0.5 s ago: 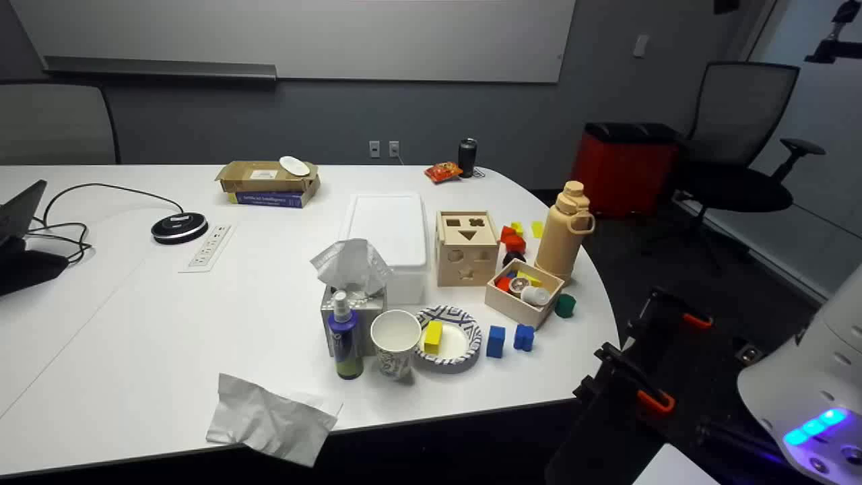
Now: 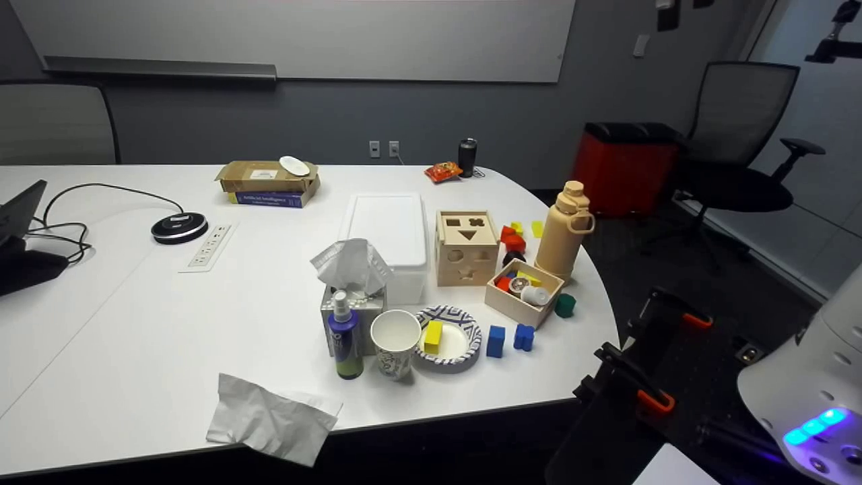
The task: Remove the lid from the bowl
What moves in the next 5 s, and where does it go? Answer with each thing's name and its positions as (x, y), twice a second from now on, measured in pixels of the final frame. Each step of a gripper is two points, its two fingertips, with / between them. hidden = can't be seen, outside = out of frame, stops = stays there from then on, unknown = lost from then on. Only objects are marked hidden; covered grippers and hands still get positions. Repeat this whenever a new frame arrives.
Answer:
gripper: (697, 8)/(666, 29) (553, 71)/(534, 94) (466, 125)/(459, 145) (434, 161)/(436, 182) (422, 207)/(426, 231) (420, 225)/(421, 252) (415, 234)/(415, 264) (415, 233)/(415, 264) (422, 232)/(422, 263) (425, 227)/(424, 258) (424, 221)/(420, 251)

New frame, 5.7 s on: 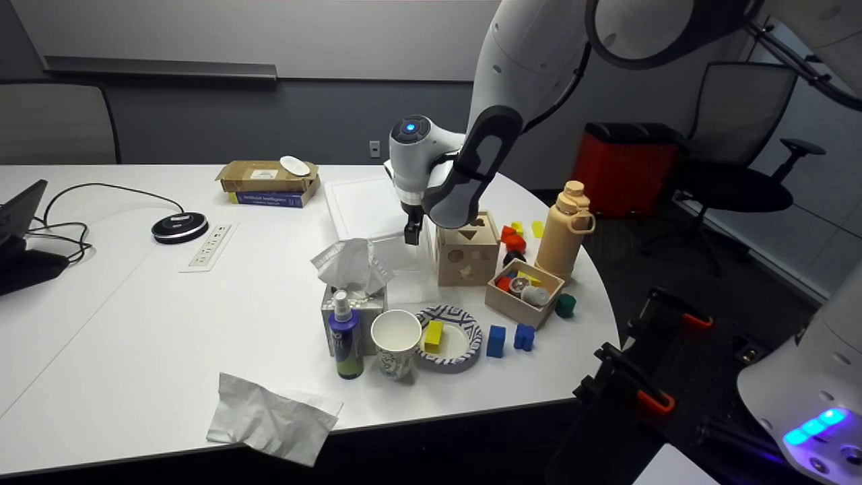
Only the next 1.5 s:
gripper: (422, 213)/(415, 242) (426, 216)/(418, 244) (433, 213)/(425, 238) (434, 166)/(423, 187)

